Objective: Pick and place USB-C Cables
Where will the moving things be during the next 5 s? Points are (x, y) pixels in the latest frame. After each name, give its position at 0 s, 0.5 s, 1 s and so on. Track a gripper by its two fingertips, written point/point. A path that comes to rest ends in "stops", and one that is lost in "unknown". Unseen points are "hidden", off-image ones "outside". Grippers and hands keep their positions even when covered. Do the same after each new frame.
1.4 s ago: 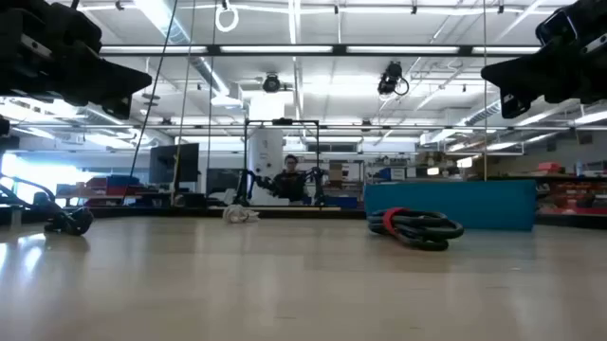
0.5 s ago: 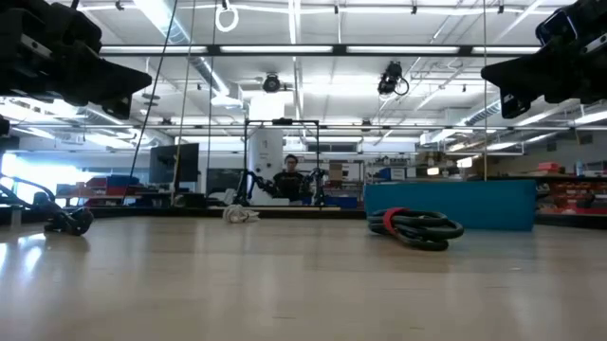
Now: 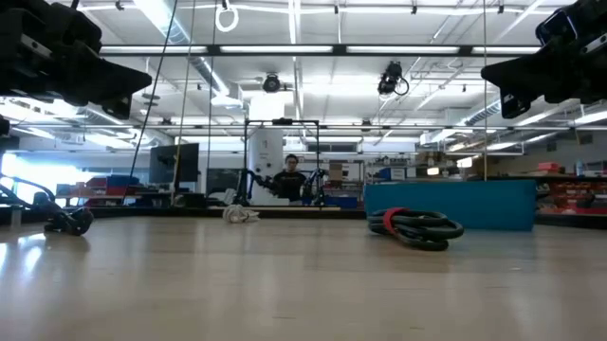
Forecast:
robot's left gripper: (150, 80)/(148, 79) (150, 80)/(148, 79) (150, 80)/(148, 79) (150, 80)/(148, 79) (150, 80)/(148, 79) (150, 80)/(148, 79) (151, 72)/(149, 69) (148, 29)/(146, 26) (144, 1)/outside (194, 9)/outside (226, 37)/(225, 37)
robot's right gripper: (482, 74)/(480, 75) (482, 74)/(480, 75) (482, 74)/(480, 75) (482, 74)/(480, 75) (482, 74)/(480, 75) (482, 74)/(480, 75) (482, 74)/(480, 75) (486, 26)/(485, 27) outside outside (436, 55)/(434, 69)

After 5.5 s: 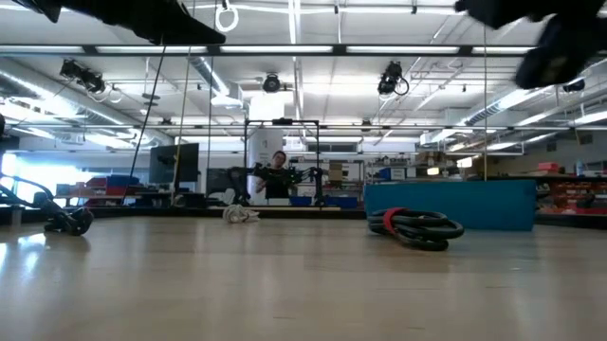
long black cable bundle: hidden hidden hidden hidden hidden hidden hidden (525, 160) (458, 135) (446, 156) (445, 173)
robot's left gripper: (225, 40)/(224, 40) (224, 43)/(224, 42) (224, 47)/(223, 43) (223, 48)/(223, 45) (223, 49)/(222, 46) stops
robot's right gripper: outside outside outside outside outside outside outside (515, 157)/(509, 155) (448, 144)/(449, 143) (436, 167)/(438, 166) (448, 177)/(451, 176)

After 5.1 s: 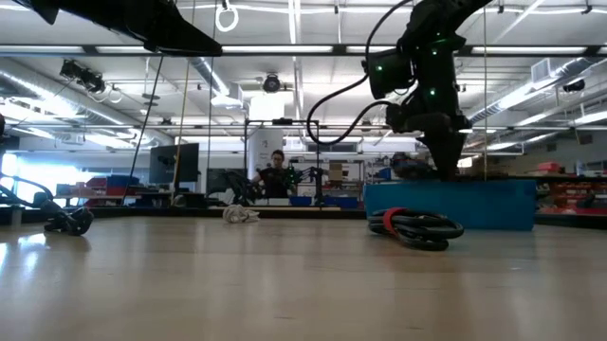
black cable with red strap: (415, 228) (415, 228) (415, 228) (415, 228) (415, 228) (417, 229) (414, 226) (420, 132) (453, 141) (460, 170) hidden
robot's right gripper: (444, 177)/(450, 176) (420, 160)/(431, 162) (387, 115)/(401, 132) (347, 143)/(373, 165) (384, 179)/(412, 188) (387, 230)/(414, 234) (397, 230)/(403, 231) (413, 137)/(415, 137) (452, 142)/(452, 141) (455, 180)/(456, 178) (456, 191)/(458, 186)

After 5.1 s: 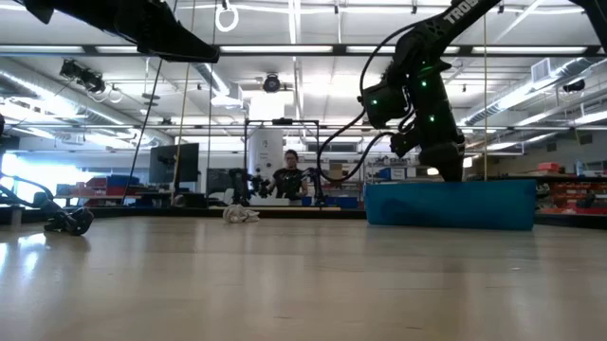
small black cable bundle: (69, 221) (69, 221) (69, 221) (69, 221) (69, 221) (69, 221) (69, 221) (69, 221) (69, 221) (83, 217) (158, 192)
robot's left gripper: (218, 59)/(216, 55) (217, 63)/(214, 59) (204, 87)/(207, 84) (179, 108)/(171, 94) (114, 104)/(86, 96) (113, 154)/(76, 159) (106, 186)/(65, 190) (103, 196)/(65, 200) (94, 228)/(59, 237) (81, 232)/(67, 235) (162, 206)/(159, 208)
robot's right gripper: (456, 192)/(458, 186) (401, 146)/(407, 144) (349, 99)/(357, 105) (347, 81)/(350, 90) (349, 72)/(347, 82) (350, 67)/(348, 78) (366, 58)/(360, 71) (370, 57)/(365, 71) (371, 55)/(365, 69) (372, 56)/(366, 70) (386, 95)/(384, 100)

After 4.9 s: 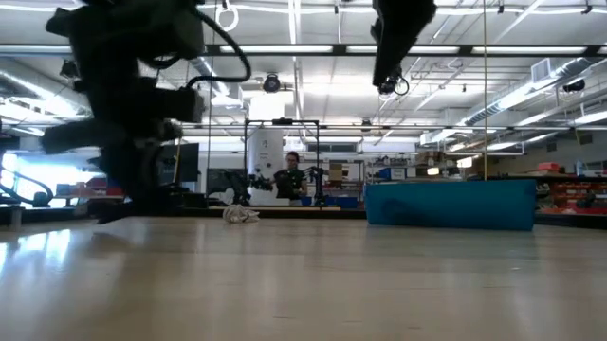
small black cable bundle: (137, 205) (242, 140) (296, 84) (309, 67) (310, 66) (365, 89) (451, 138) hidden hidden hidden hidden
robot's left gripper: (147, 211)/(144, 213) (261, 140)/(261, 140) (318, 71)/(318, 69) (323, 57)/(323, 55) (324, 52)/(325, 49) (302, 56)/(306, 50) (288, 57)/(288, 49) (288, 51)/(286, 42) (281, 64)/(278, 57) (252, 112)/(261, 108) (227, 164)/(239, 160)
robot's right gripper: (379, 81)/(377, 87) (402, 109)/(400, 110) (339, 23)/(344, 37) (318, 23)/(323, 36) (321, 37)/(322, 39) (362, 76)/(363, 76) (442, 128)/(442, 127) (471, 161)/(471, 160) (448, 169)/(451, 163) (414, 159)/(418, 155) (374, 103)/(374, 107)

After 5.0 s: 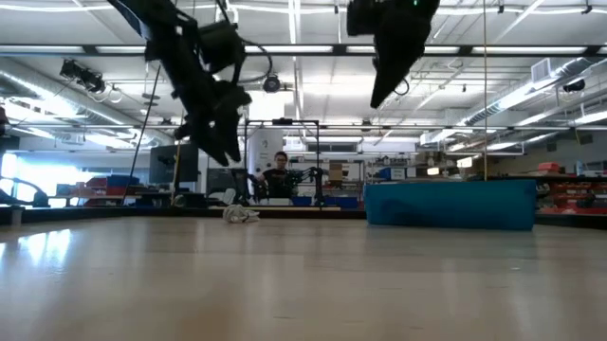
white cable bundle: (240, 214) (240, 214) (240, 214) (242, 213) (247, 206) (292, 145) (326, 71) (329, 47) (337, 53) (378, 88) (424, 143)
robot's left gripper: (227, 164)/(239, 160) (221, 199)/(233, 198) (227, 207)/(239, 207) (232, 214)/(242, 215) (237, 215)/(239, 216) (293, 157)/(294, 155) (315, 80)/(315, 76) (321, 55)/(320, 49) (321, 69)/(322, 58) (299, 33)/(297, 14) (283, 46)/(278, 26)
robot's right gripper: (374, 103)/(374, 107) (374, 52)/(371, 63) (375, 47)/(372, 60) (375, 47)/(372, 61) (374, 47)/(373, 61) (356, 37)/(351, 47) (360, 40)/(346, 40) (348, 46)/(339, 43) (350, 48)/(348, 47) (399, 89)/(398, 88) (432, 141)/(432, 140)

